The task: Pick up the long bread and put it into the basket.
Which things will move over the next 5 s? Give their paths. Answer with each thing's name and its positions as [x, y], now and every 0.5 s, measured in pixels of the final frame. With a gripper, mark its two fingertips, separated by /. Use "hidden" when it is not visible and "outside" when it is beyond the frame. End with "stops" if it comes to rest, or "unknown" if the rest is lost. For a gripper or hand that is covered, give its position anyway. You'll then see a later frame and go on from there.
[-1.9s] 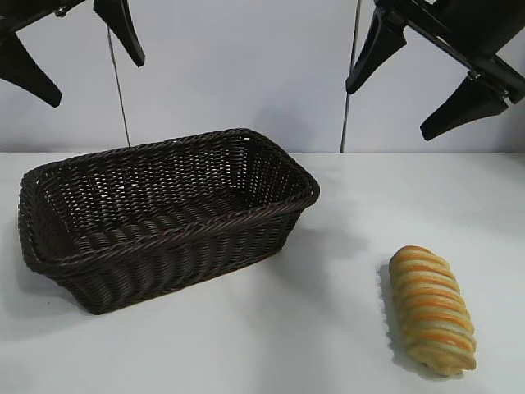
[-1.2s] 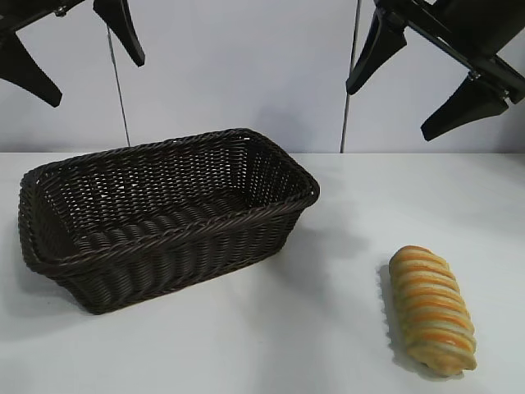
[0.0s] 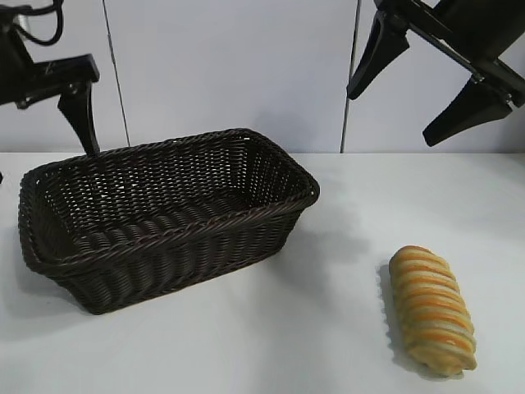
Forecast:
dark wicker basket: [165, 218] [165, 218] [165, 218] [172, 216] [183, 196] [209, 179] [227, 216] [225, 222] stops
left gripper: [0, 181]/[94, 158] [0, 236]/[87, 216] [18, 255]/[98, 228] [35, 235]/[85, 222] [55, 199]/[82, 196] [87, 174]/[110, 172] [104, 205]/[135, 203] [83, 188]/[122, 182] [45, 149]/[73, 135] [8, 110]/[25, 89] outside

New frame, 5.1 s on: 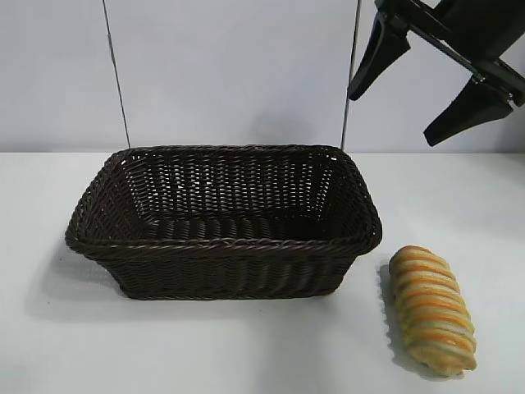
long striped bread: [432, 310] [432, 310] [432, 310] [432, 310] [432, 310] [432, 310] [432, 310] [432, 310] [438, 309] [448, 270] [460, 170]
right gripper: [351, 98]/[429, 144] [353, 99]/[430, 144] [369, 104]/[449, 141] [386, 108]/[469, 138] [412, 139]/[488, 164] [449, 198]/[507, 222] [478, 256]/[523, 278] [421, 300]/[514, 317] [434, 317]/[479, 326] [451, 277]/[481, 279] [464, 173]/[496, 170]

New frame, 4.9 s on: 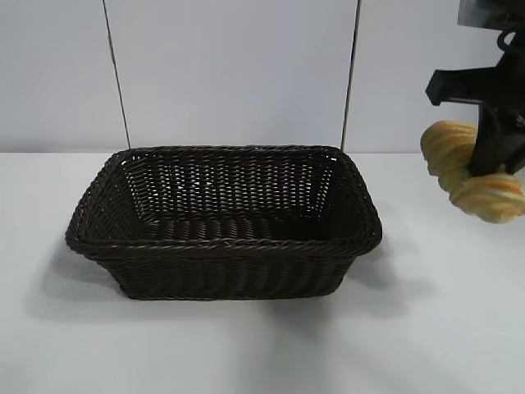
long striped bread: [474, 172] [387, 160] [299, 148] [234, 170] [229, 222] [231, 231] stops
right gripper: [477, 174]/[509, 172] [398, 165]/[424, 160] [319, 157]/[339, 148] [257, 179]/[273, 168] [248, 225]/[264, 213] [237, 200]/[253, 184] [244, 93]/[318, 85] [379, 44]/[459, 46] [523, 42]/[523, 49] outside outside

